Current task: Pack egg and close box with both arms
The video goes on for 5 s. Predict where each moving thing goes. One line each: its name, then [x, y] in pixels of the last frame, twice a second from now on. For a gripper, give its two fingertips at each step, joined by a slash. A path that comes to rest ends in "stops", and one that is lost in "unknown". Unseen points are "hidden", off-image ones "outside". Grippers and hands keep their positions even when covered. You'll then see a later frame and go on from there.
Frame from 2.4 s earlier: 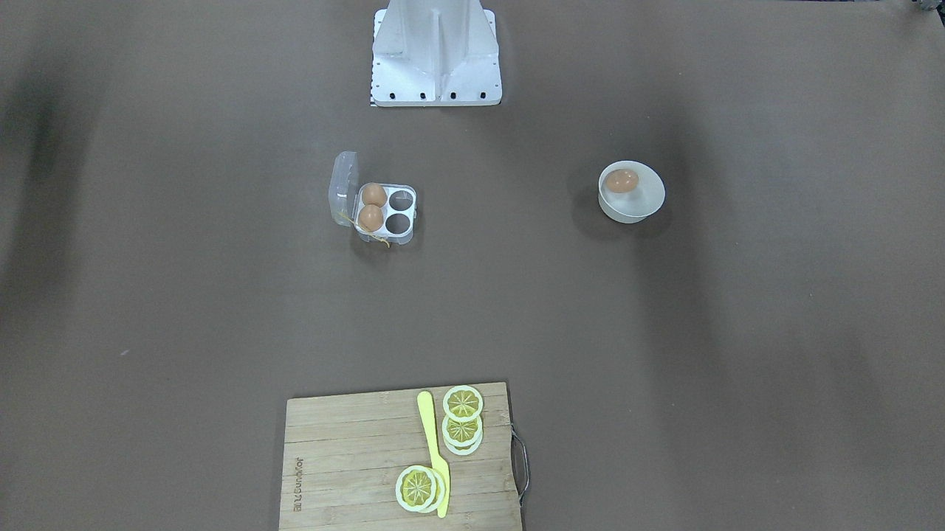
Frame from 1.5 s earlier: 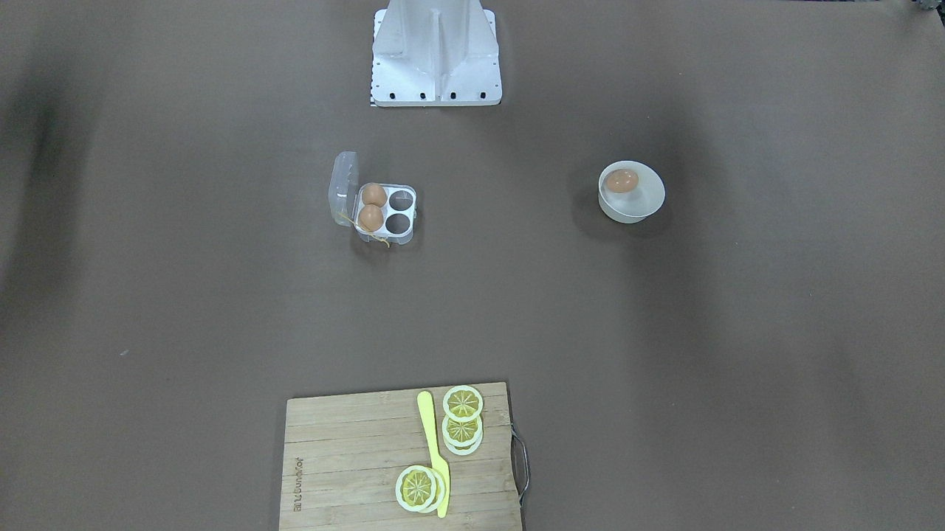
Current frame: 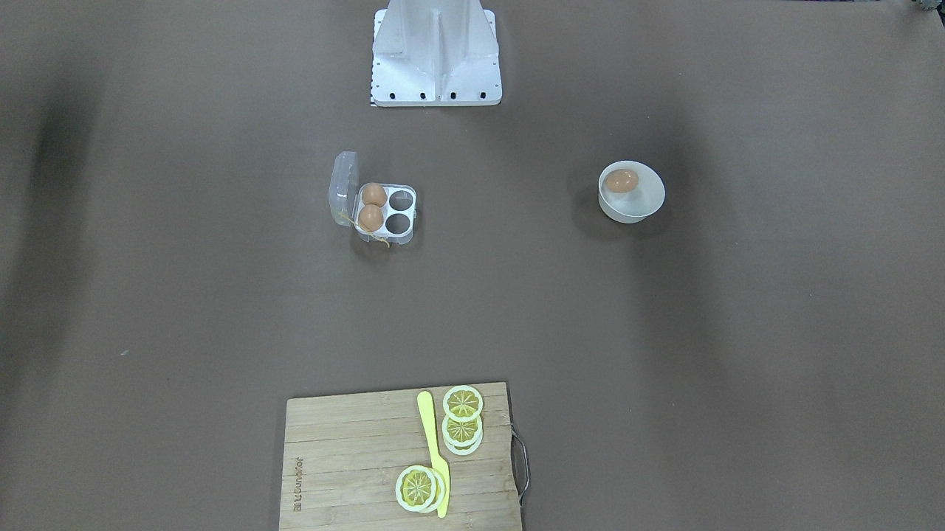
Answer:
robot's left gripper: outside outside [893, 222]/[843, 180] [789, 227]/[752, 181] [699, 229]/[672, 185] [651, 218]/[628, 175] [640, 211]/[622, 174] [634, 207]/[619, 174] stops
robot's right gripper: outside outside [13, 227]/outside [34, 232]/outside [37, 234]/outside [57, 244]/[3, 257] [72, 248]/[17, 260] [77, 248]/[21, 261] stops

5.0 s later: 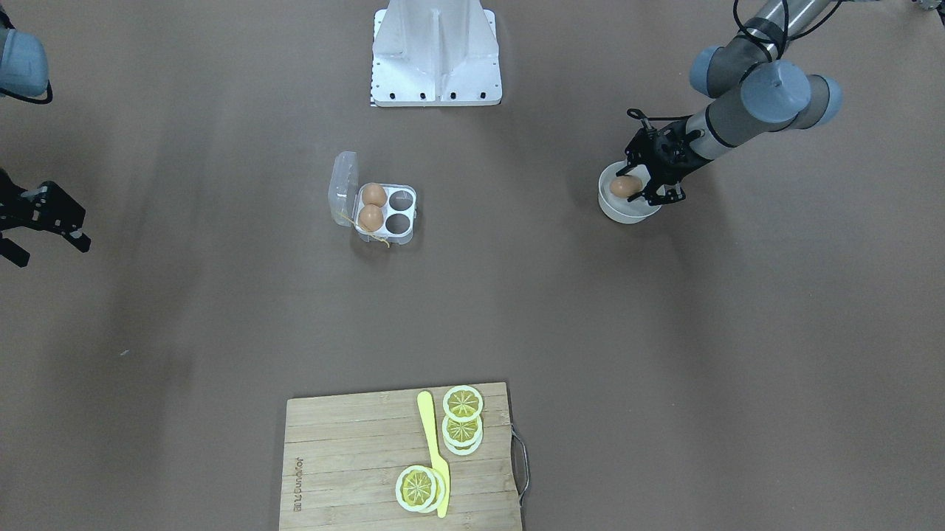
brown egg: [626, 186] [626, 179] [597, 179] [549, 178] [486, 173] [424, 168] [408, 172] [396, 175] [393, 177] stops
robot's left gripper: [629, 201]/[618, 175] [629, 194]/[620, 173] [610, 190]/[602, 167] [555, 201]/[545, 177] [492, 212]/[482, 187] [429, 184]/[419, 159] [407, 181]/[396, 157] [398, 192]/[387, 168] stops

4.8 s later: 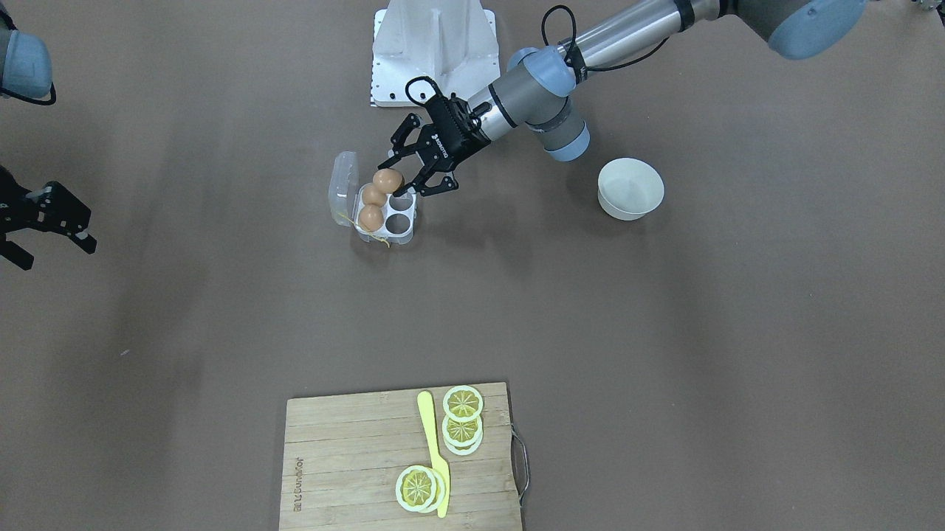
robot's left gripper: [392, 194]/[379, 171] [396, 197]/[380, 168] [396, 196]/[377, 163] [394, 190]/[368, 152] [424, 191]/[387, 152] [528, 191]/[472, 157] [740, 216]/[679, 193] [920, 246]/[851, 225] outside outside outside
robot's right gripper: [86, 249]/[27, 264] [88, 249]/[28, 265] [89, 249]/[28, 265] [92, 247]/[32, 262] [118, 238]/[60, 253] [167, 228]/[112, 239] [228, 203]/[179, 211] [275, 178]/[246, 184] [313, 166]/[313, 166] [382, 165]/[382, 165] [394, 169]/[394, 169]

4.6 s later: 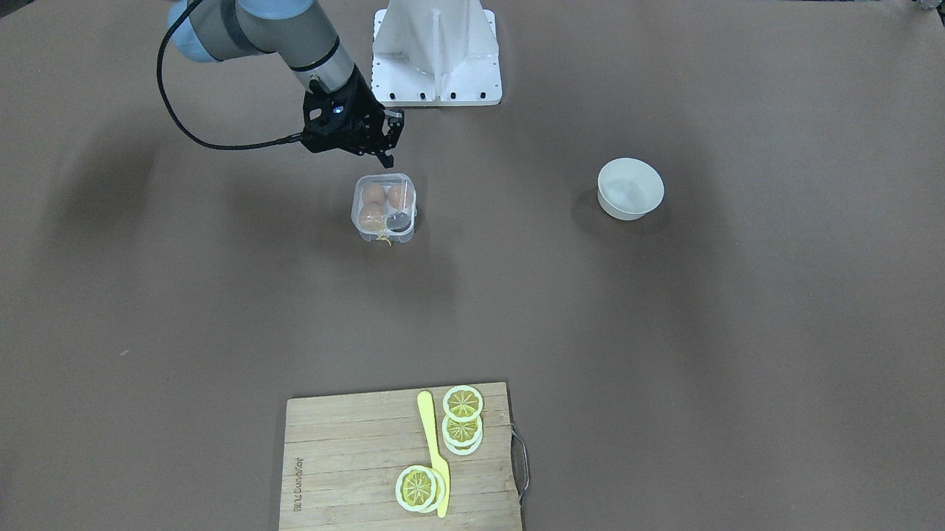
robot's right gripper: [388, 166]/[388, 166] [390, 170]/[390, 170] [325, 207]/[300, 207] [204, 258]/[133, 258] [24, 310]/outside outside outside outside stops

